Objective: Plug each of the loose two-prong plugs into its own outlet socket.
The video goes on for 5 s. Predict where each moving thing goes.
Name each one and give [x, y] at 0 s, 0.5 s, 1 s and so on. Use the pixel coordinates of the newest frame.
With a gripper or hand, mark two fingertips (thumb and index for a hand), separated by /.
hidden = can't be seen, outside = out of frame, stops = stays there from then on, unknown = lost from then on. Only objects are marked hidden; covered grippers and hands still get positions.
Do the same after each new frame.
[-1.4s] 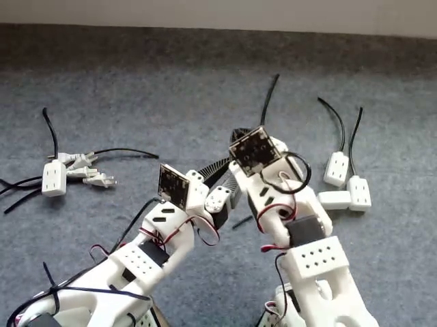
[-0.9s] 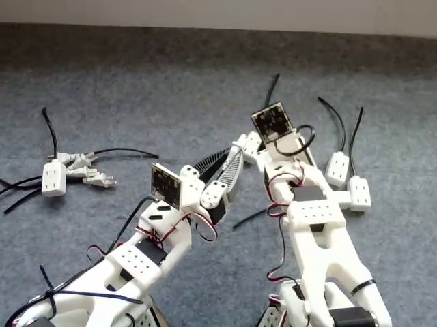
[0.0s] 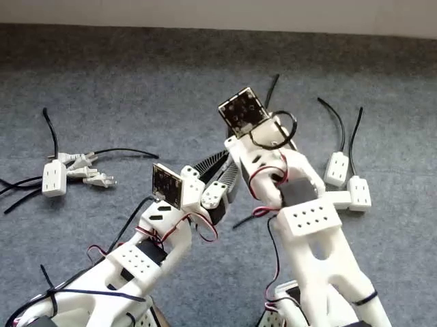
white outlet socket with black cord: [252, 147] [252, 147] [252, 147] [252, 147] [252, 147] [252, 147] [253, 147] [253, 147] [253, 148] [249, 151] [239, 159]
white two-prong plug with black cord: hidden hidden hidden hidden [228, 123] [243, 131] [250, 141] [250, 144] [250, 145] [246, 148] [236, 152]
left gripper: [231, 149]/[241, 153] [223, 143]/[232, 145] [214, 136]/[223, 138] [211, 128]/[220, 128] [223, 125]/[231, 121] [239, 133]/[246, 128] [246, 142]/[253, 137] [246, 144]/[253, 138] [246, 146]/[252, 139] [242, 148]/[249, 142] [231, 150]/[240, 147]
right gripper: [230, 125]/[237, 123] [260, 137]/[267, 136] [289, 149]/[296, 148] [302, 176]/[309, 175] [297, 204]/[303, 204] stops

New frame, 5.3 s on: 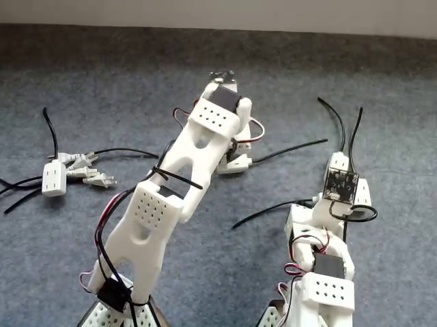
white outlet socket with black cord: [234, 163] [234, 163] [234, 163] [235, 165] [236, 136] [243, 89] [244, 76] [238, 84] [236, 87] stops
white two-prong plug with black cord: [229, 155] [230, 155] [230, 156] [231, 167] [234, 149] [240, 112] [238, 102] [236, 104] stops
left gripper: [224, 152]/[235, 151] [223, 146]/[245, 155] [225, 142]/[250, 163] [232, 153]/[242, 176] [232, 129]/[240, 149] [238, 83]/[248, 100] [237, 69]/[250, 86] [221, 48]/[236, 67] [138, 48]/[156, 63] [14, 74]/[36, 79] [0, 145]/[9, 142]
human hand: outside outside outside outside [53, 326]/[74, 321] [59, 311]/[73, 299] [52, 308]/[70, 292] outside outside outside outside

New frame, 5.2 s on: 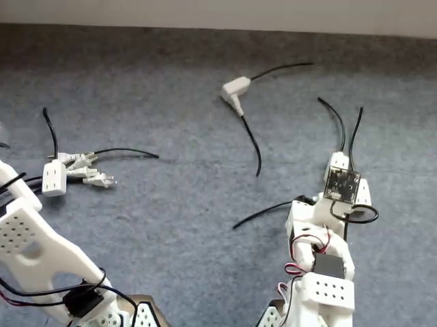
white outlet socket with black cord: [54, 177] [54, 177] [54, 177] [62, 185] [101, 174] [154, 175] [162, 186] [170, 197] stops
left gripper: [0, 145]/[9, 142] [20, 179]/[53, 178] [35, 176]/[66, 171] [49, 182]/[73, 174] [89, 168]/[114, 164] [137, 160]/[160, 165] [128, 156]/[145, 169] [119, 152]/[130, 174] [103, 161]/[113, 183] [89, 172]/[100, 193] [94, 177]/[104, 197]

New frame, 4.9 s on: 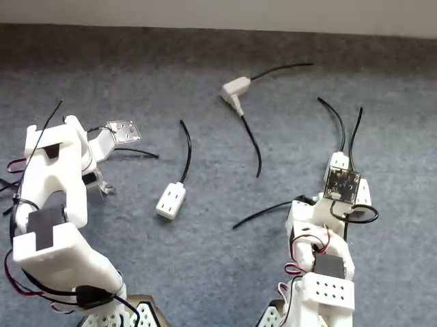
white two-prong plug with black cord: [99, 186] [108, 184] [116, 183] [117, 183] [113, 184] [113, 188] [116, 192] [129, 187] [134, 170] hidden [150, 217]
left gripper: [92, 177]/[103, 198] [99, 178]/[108, 194] [106, 178]/[112, 190] [107, 180]/[112, 189] [104, 182]/[110, 191] [104, 186]/[110, 194] [107, 189]/[113, 198] [121, 185]/[127, 193] [135, 166]/[141, 175] [146, 183]/[150, 192] [144, 218]/[146, 228]

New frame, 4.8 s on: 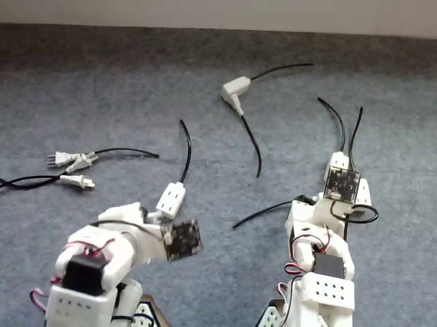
white two-prong plug with black cord: [150, 217] hidden hidden [253, 199] [241, 198] [242, 199] [241, 199] [240, 200] [250, 198] [259, 195] [257, 188]
left gripper: [143, 213]/[146, 223] [145, 225]/[147, 235] [167, 224]/[170, 234] [220, 205]/[226, 214] [233, 195]/[247, 206] [233, 197]/[249, 206] [233, 197]/[248, 206] [233, 197]/[244, 206] [240, 197]/[249, 207] [247, 199]/[255, 207] [245, 192]/[253, 200]
right gripper: [298, 197]/[305, 198] [298, 197]/[305, 198] [298, 197]/[305, 198] [298, 199]/[305, 200] [298, 200]/[305, 200] [313, 149]/[319, 149] [289, 143]/[294, 142] [238, 168]/[243, 165] [231, 175]/[237, 172] [249, 171]/[254, 169] [278, 149]/[285, 148]

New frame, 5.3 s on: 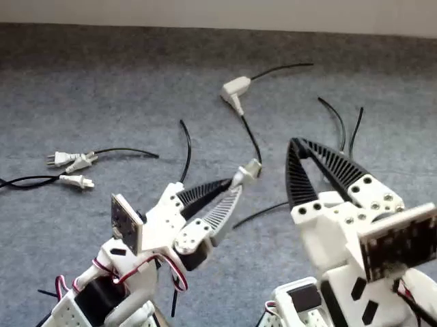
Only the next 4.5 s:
white outlet socket with black cord: [171, 199] [171, 199] [171, 199] [171, 199] [171, 199] [171, 199] [171, 199] [165, 198] [163, 198] hidden
white two-prong plug with black cord: [245, 174] [213, 143] [167, 155] [161, 170] [156, 184] [163, 192] [171, 197] [164, 195] [164, 190] [170, 185]
left gripper: [232, 179]/[242, 187] [203, 148]/[213, 153] [163, 145]/[173, 145] [156, 163]/[166, 162] [151, 180]/[161, 178] [159, 190]/[165, 183] [168, 196]/[173, 188] [162, 194]/[166, 186] [160, 189]/[167, 184] [165, 182]/[175, 182]
right gripper: [292, 139]/[299, 138] [324, 155]/[331, 154] [324, 178]/[330, 178] [315, 201]/[321, 202] [307, 221]/[313, 222] stops

